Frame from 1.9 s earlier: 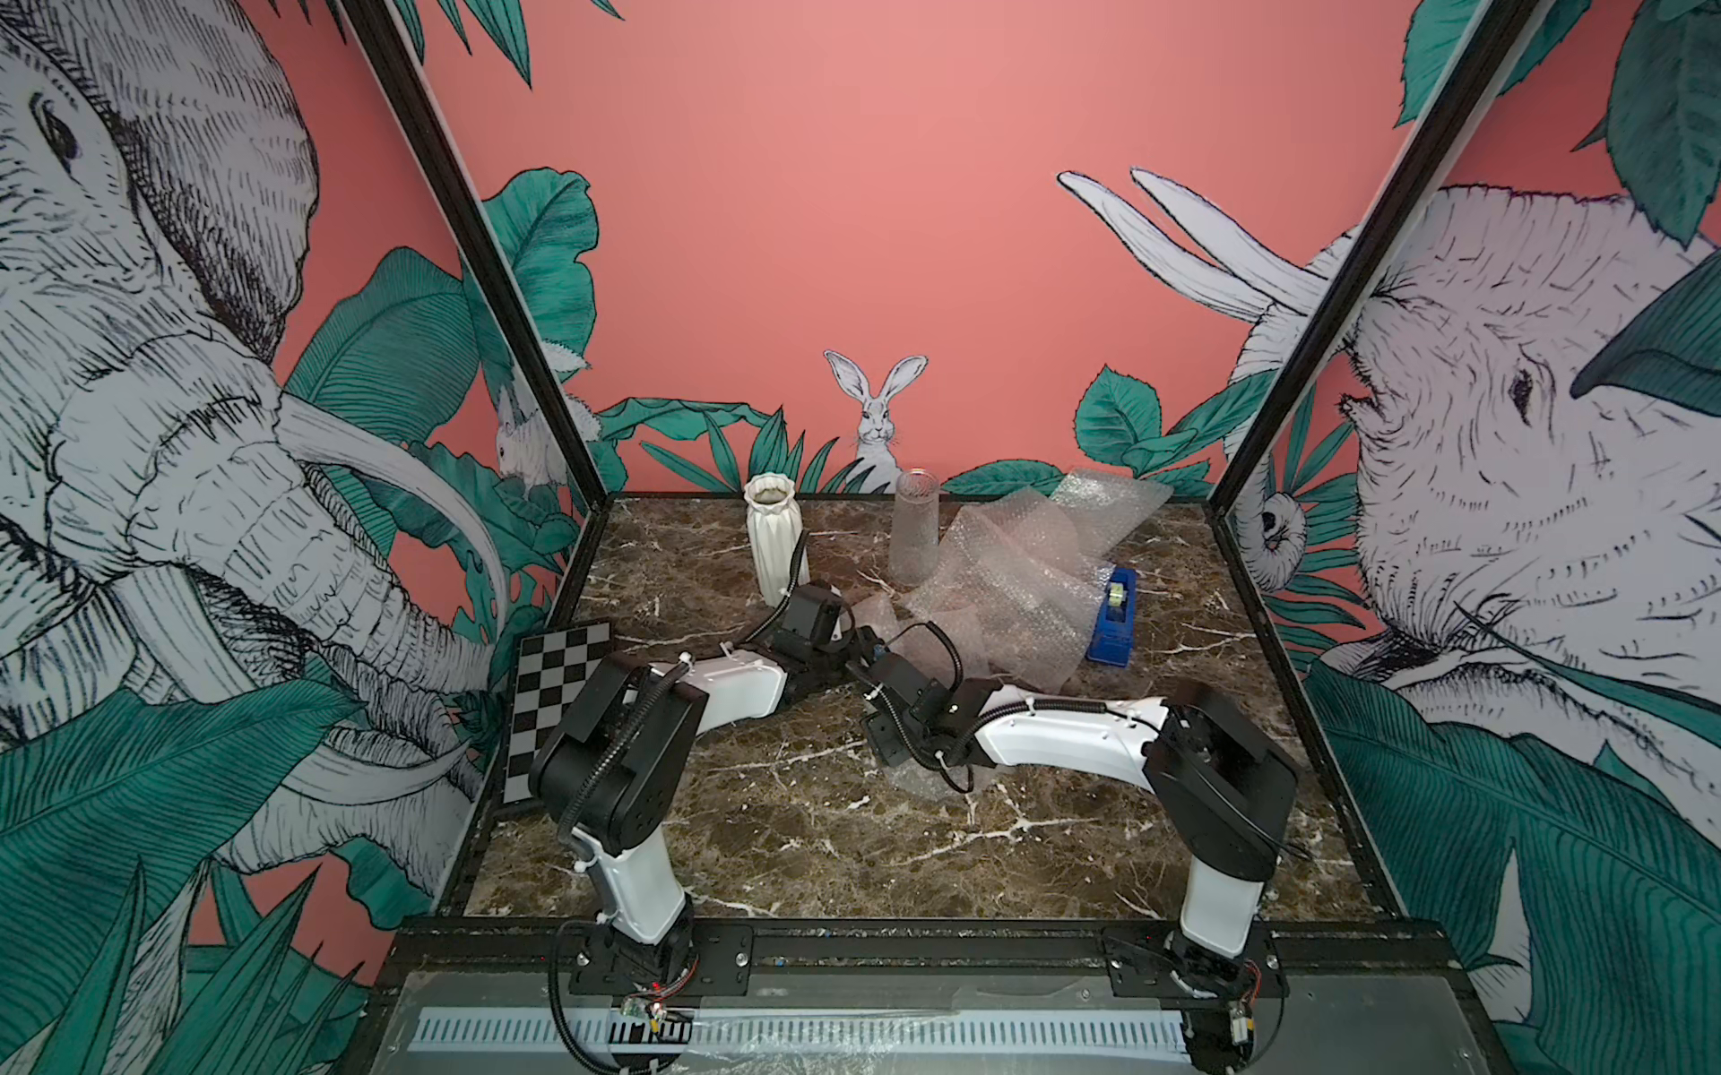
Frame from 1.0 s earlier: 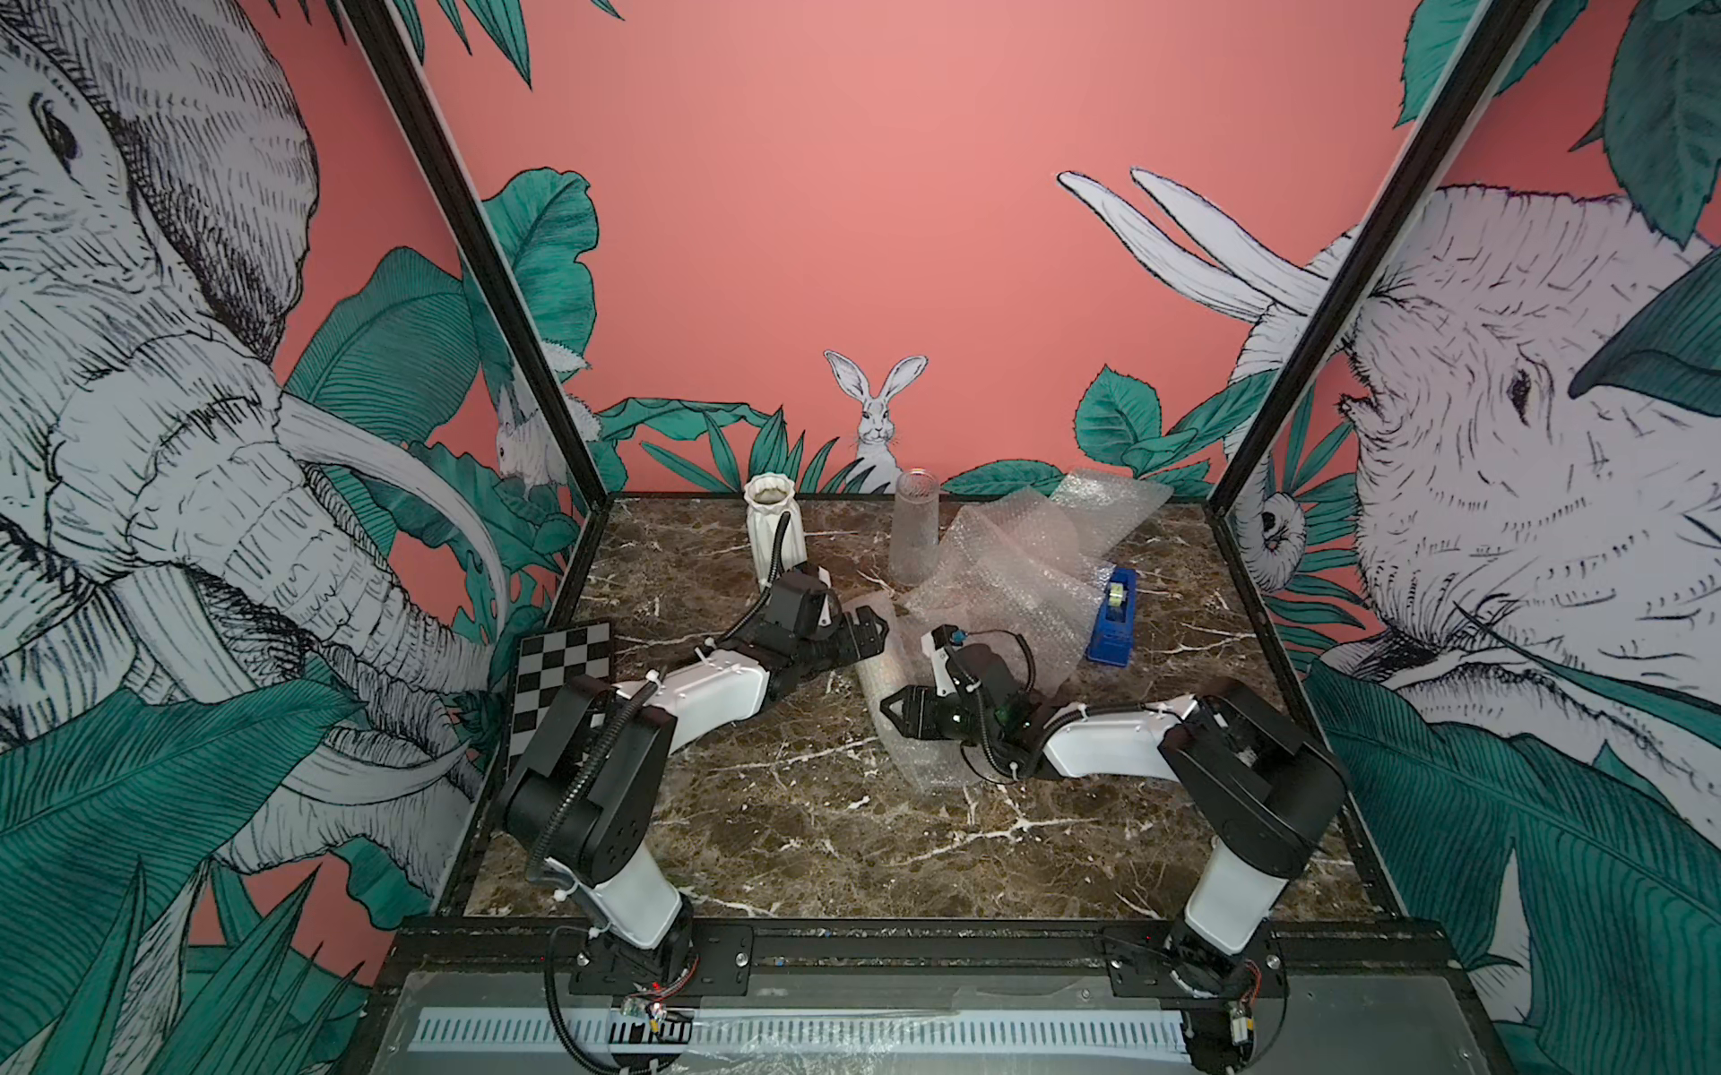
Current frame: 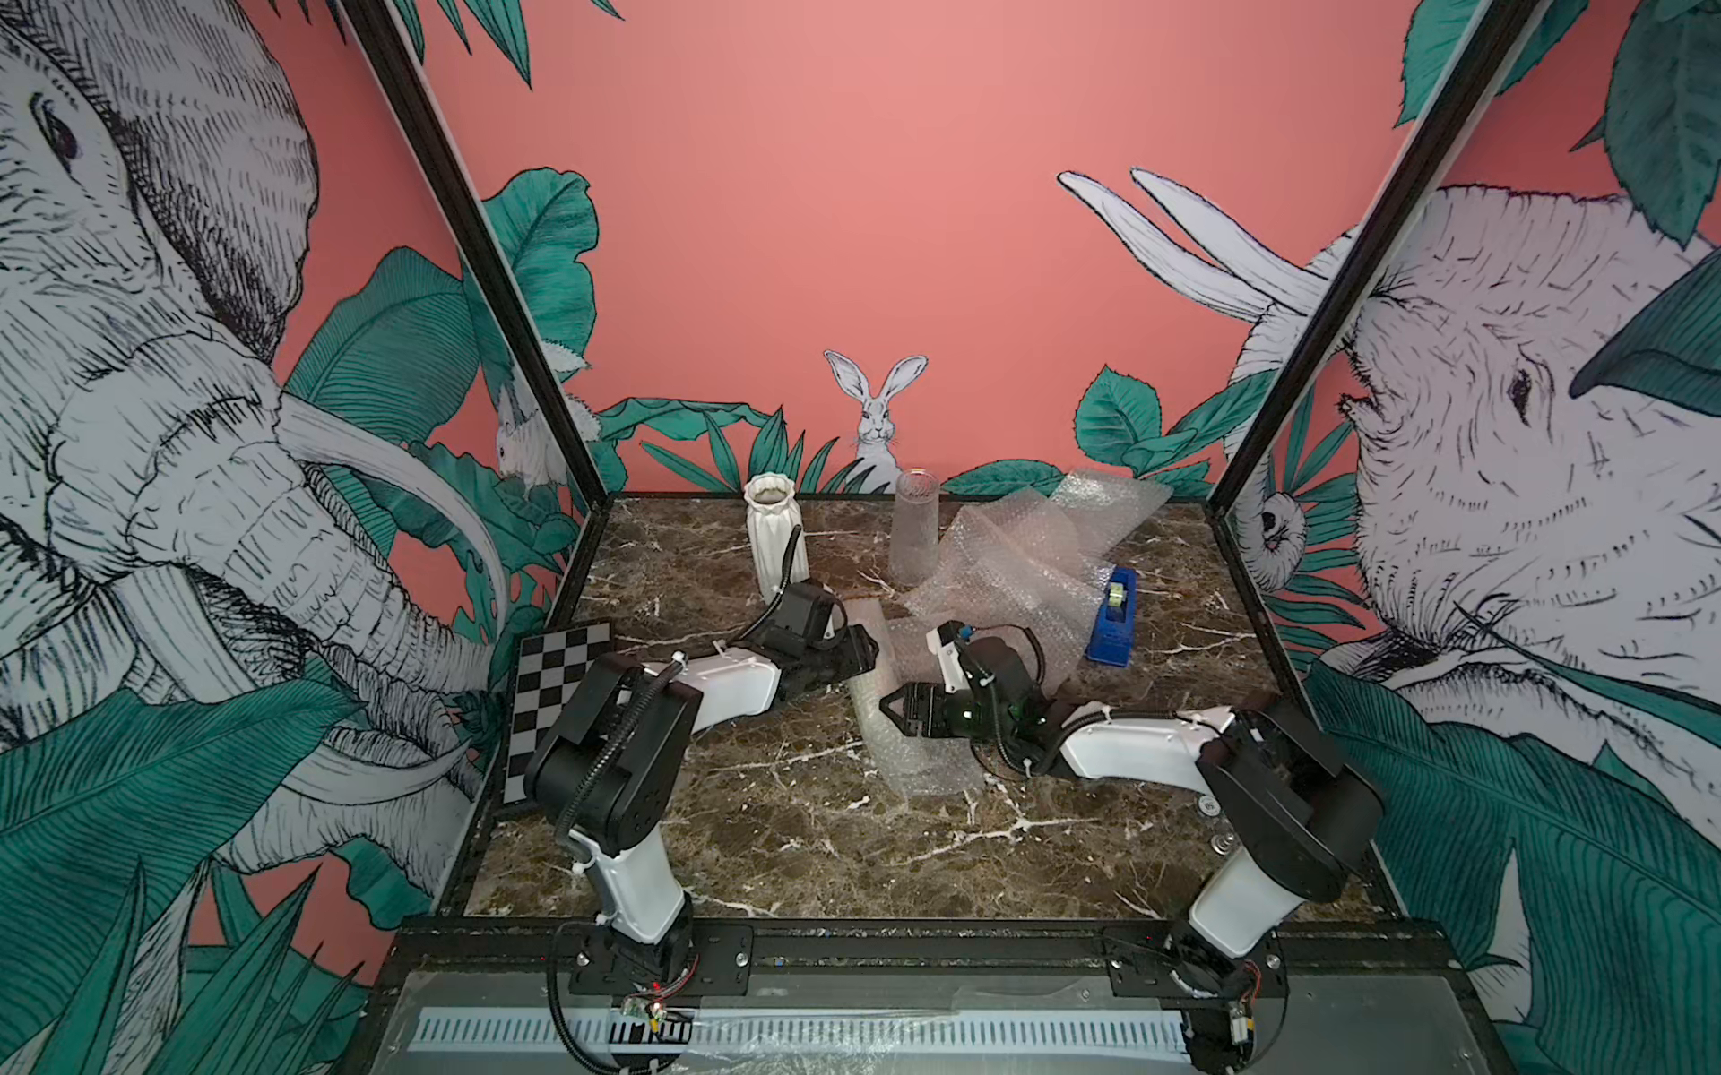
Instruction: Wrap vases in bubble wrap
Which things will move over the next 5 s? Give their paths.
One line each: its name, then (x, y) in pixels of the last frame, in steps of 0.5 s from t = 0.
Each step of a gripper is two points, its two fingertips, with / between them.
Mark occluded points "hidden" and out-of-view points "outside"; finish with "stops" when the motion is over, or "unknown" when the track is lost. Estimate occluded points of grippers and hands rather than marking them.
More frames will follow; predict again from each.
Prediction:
right gripper: (893, 726)/(879, 704) (873, 748)/(857, 719) (875, 744)/(859, 717) (879, 738)/(863, 714) (875, 730)/(861, 710) (867, 737)/(852, 711) stops

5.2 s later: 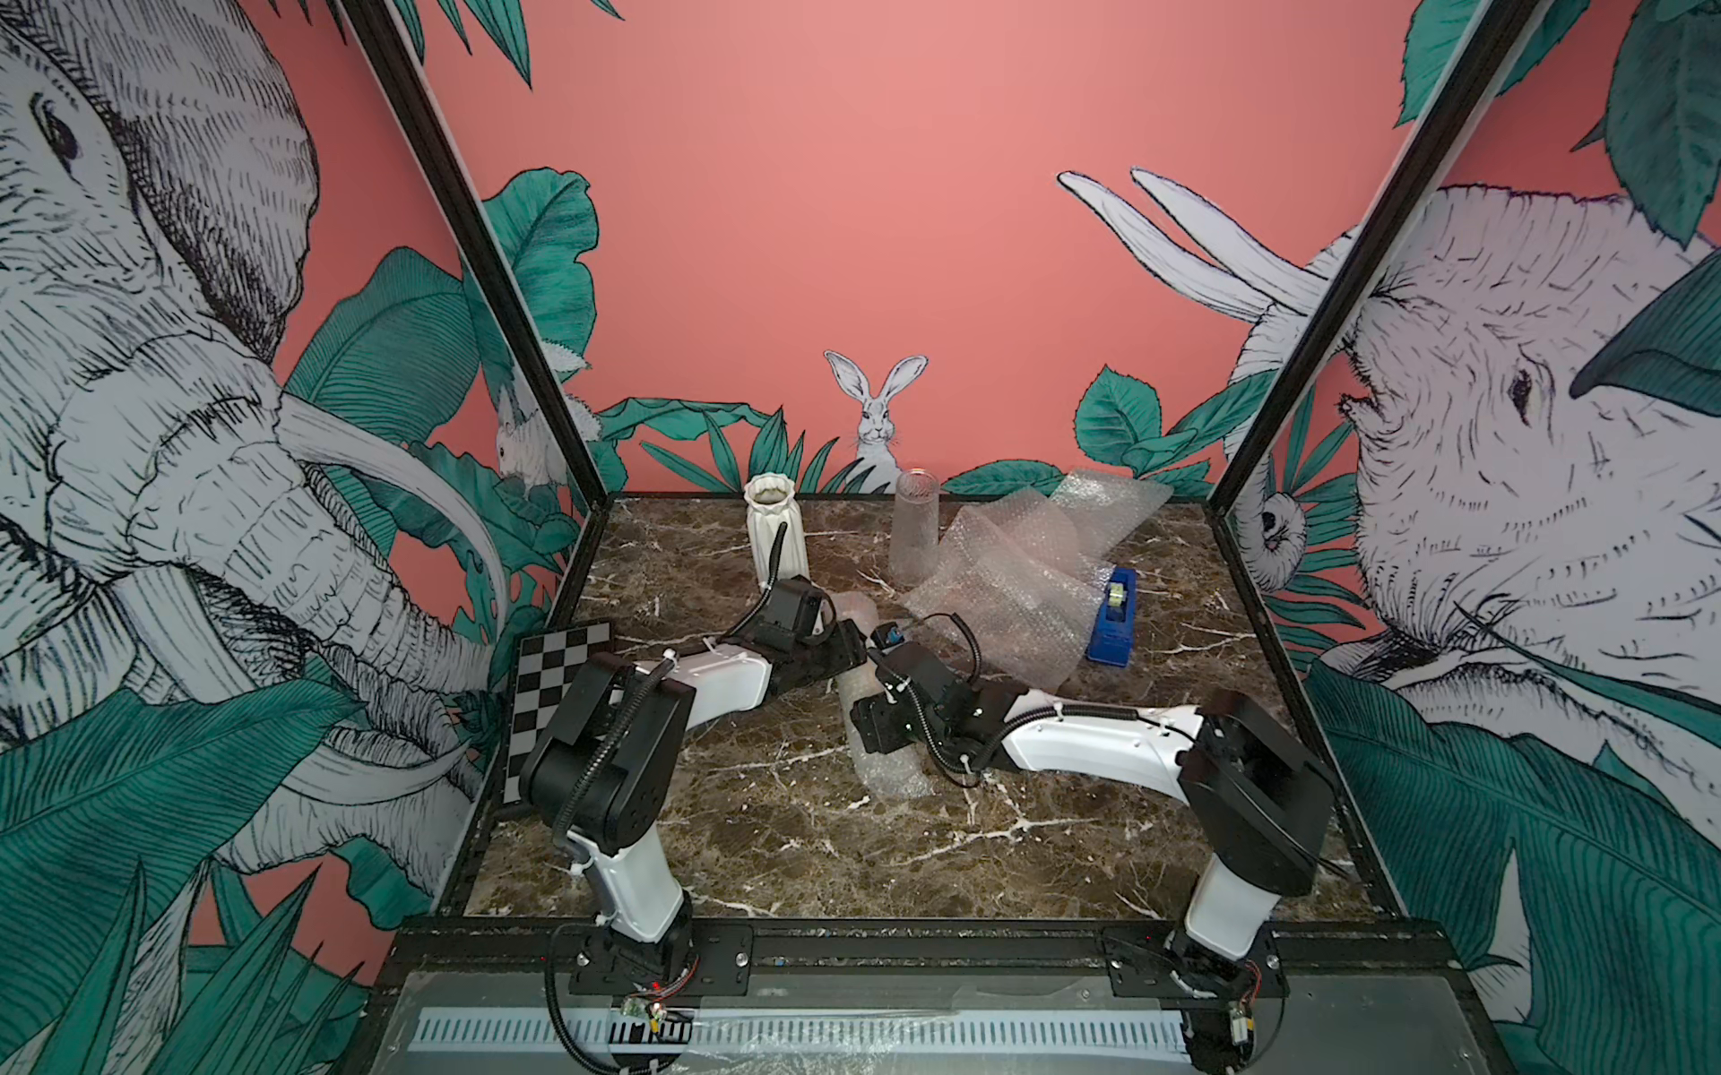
right gripper: (866, 747)/(850, 709) (862, 752)/(843, 713) (866, 744)/(849, 712) (872, 726)/(859, 701) (898, 705)/(885, 678) (897, 695)/(885, 670) (895, 685)/(885, 661) (878, 680)/(867, 655) stops

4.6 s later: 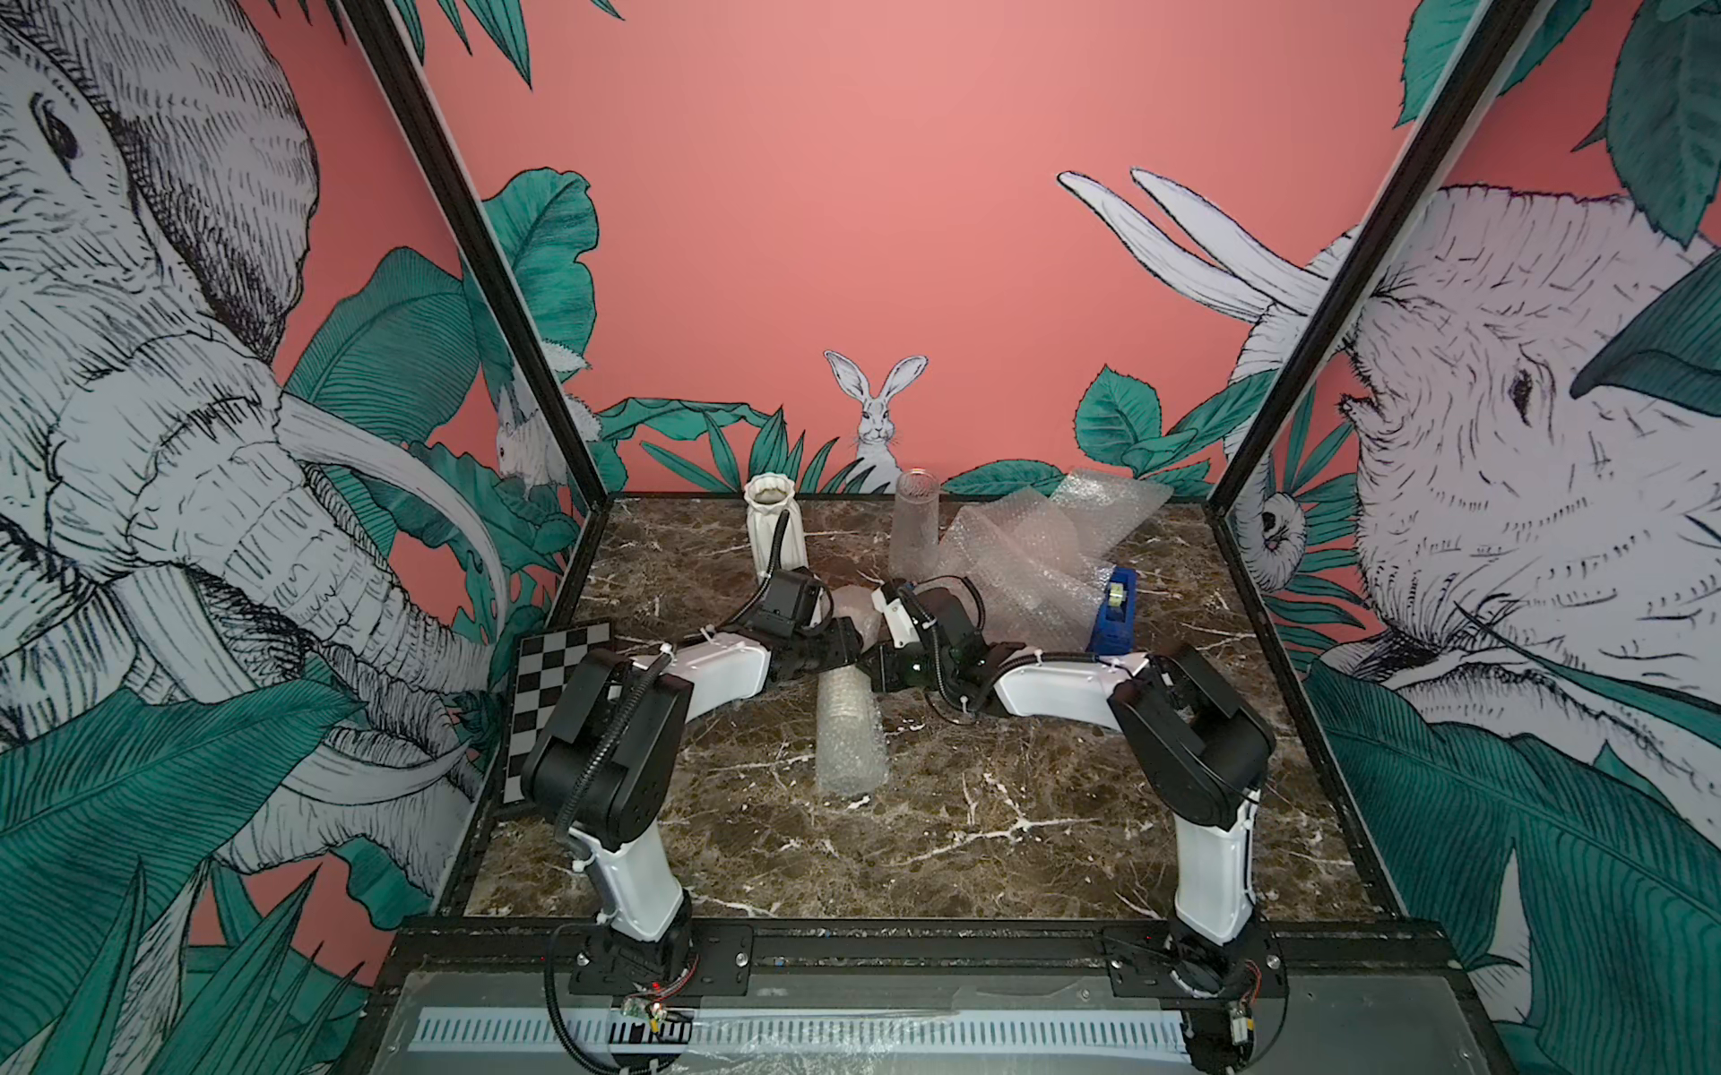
right gripper: (866, 677)/(855, 656) (879, 672)/(869, 651) (885, 670)/(874, 649) (878, 672)/(867, 651) (871, 675)/(860, 653) (870, 676)/(859, 653) (896, 661)/(885, 639) (1002, 635)/(992, 615) (1124, 618)/(1116, 600) stops

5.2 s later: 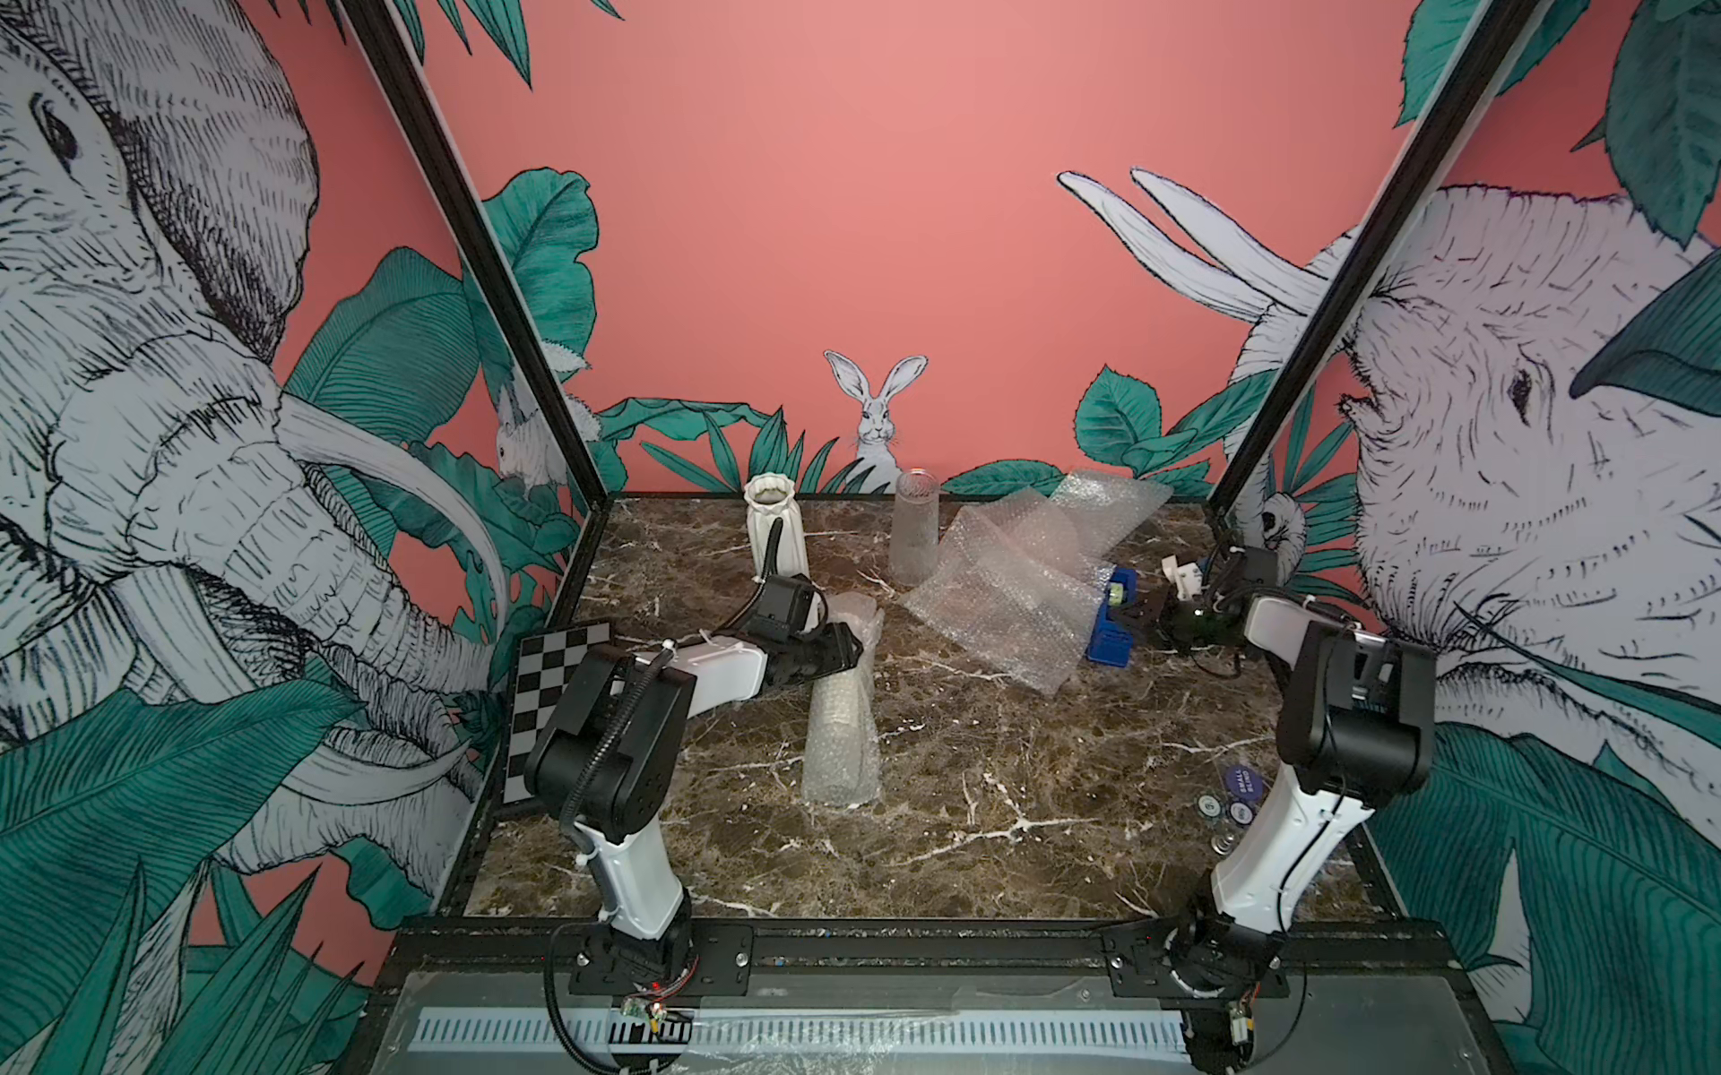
left gripper: (858, 661)/(852, 626) (858, 661)/(852, 626) (858, 661)/(852, 626) (858, 661)/(852, 626) (858, 661)/(852, 626) (858, 661)/(852, 626) (858, 661)/(852, 626) (858, 661)/(852, 626) (864, 663)/(860, 628) (881, 667)/(880, 632) (890, 669)/(890, 634)
right gripper: (1124, 623)/(1116, 607) (1121, 622)/(1113, 607) (1119, 621)/(1111, 607) (1120, 621)/(1112, 607) (1127, 622)/(1119, 607) (1142, 646)/(1134, 631) (1144, 683)/(1136, 670) (1122, 691)/(1114, 678) (1062, 697)/(1054, 684) (947, 698)/(941, 689) (895, 693)/(890, 685)

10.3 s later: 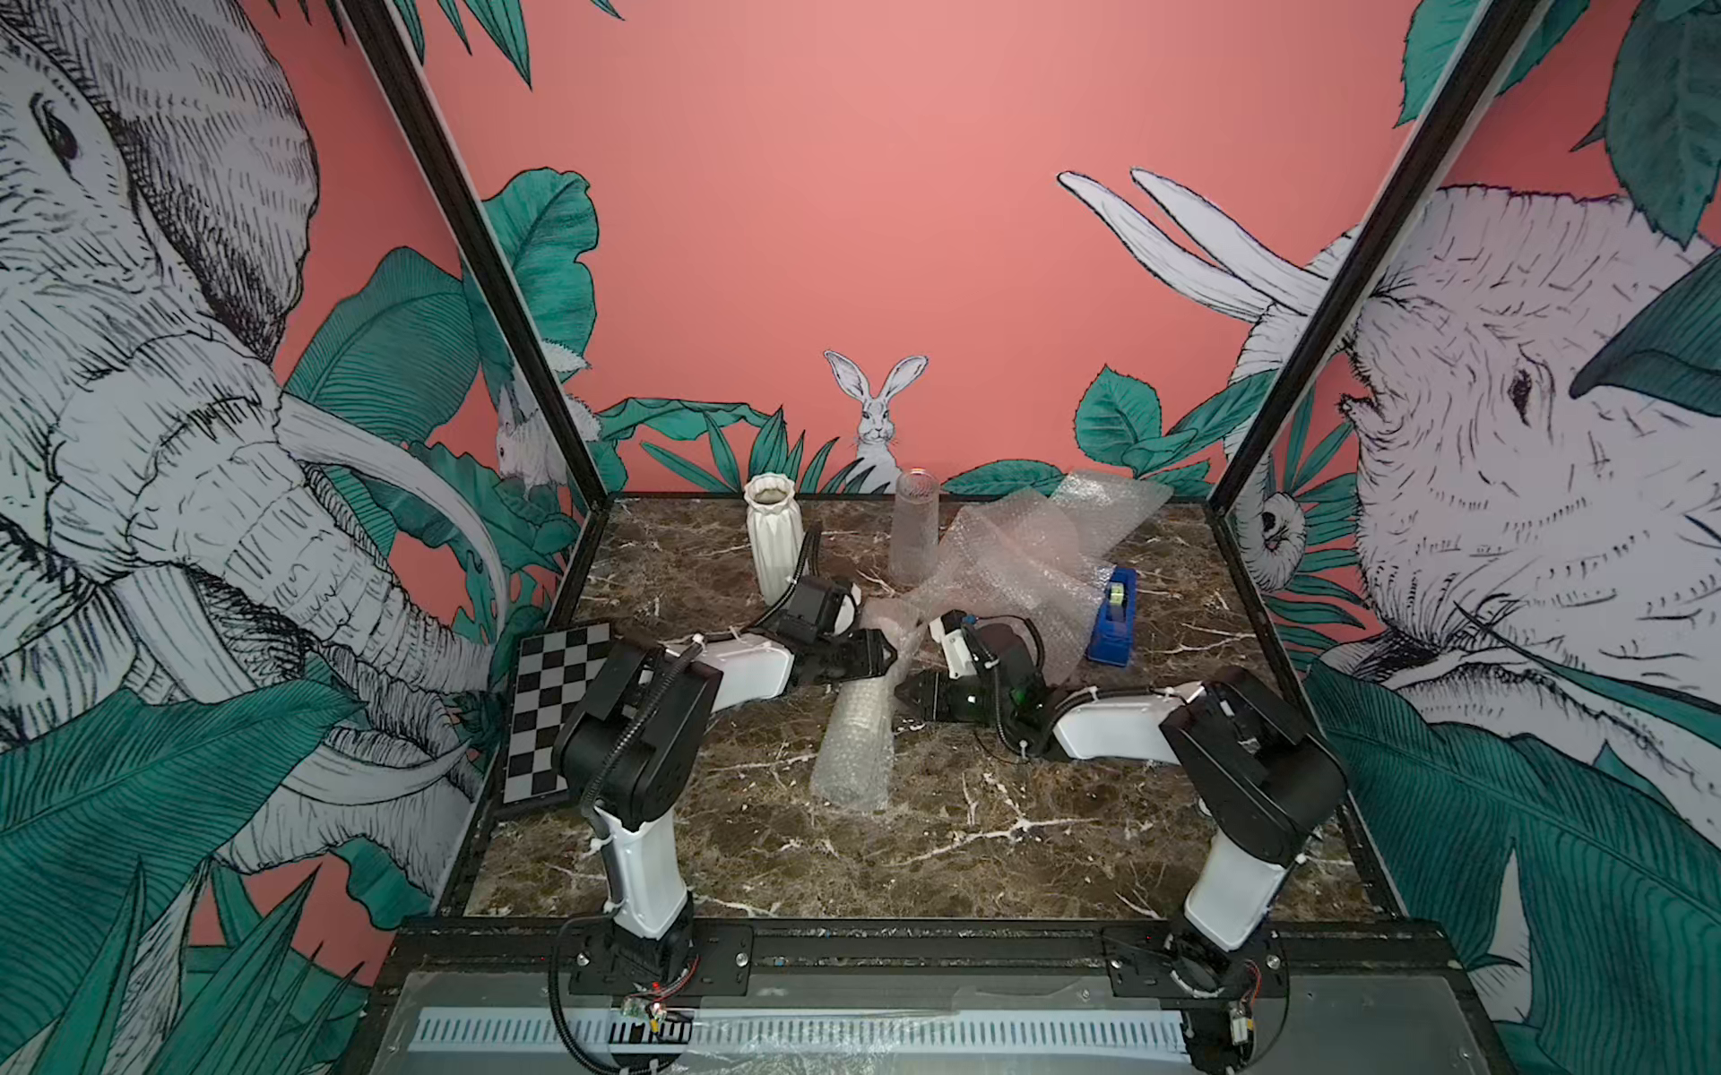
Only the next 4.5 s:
vase rolled in bubble wrap: (863, 709) (863, 709) (863, 709) (844, 718) (819, 727) (759, 724) (728, 694) (705, 672) stops
left gripper: (890, 669)/(890, 637) (890, 669)/(890, 637) (890, 669)/(890, 637) (864, 680)/(861, 645) (833, 693)/(827, 655) (762, 683)/(751, 645) (737, 647)/(726, 611) (716, 622)/(702, 584) (724, 639)/(704, 596) (764, 680)/(745, 637)
right gripper: (898, 699)/(893, 688) (900, 708)/(895, 693) (895, 723)/(890, 707) (873, 724)/(866, 705) (847, 727)/(838, 705) (874, 712)/(863, 690) (952, 703)/(944, 678) (1003, 689)/(997, 661) (984, 671)/(977, 642) (976, 675)/(965, 648)

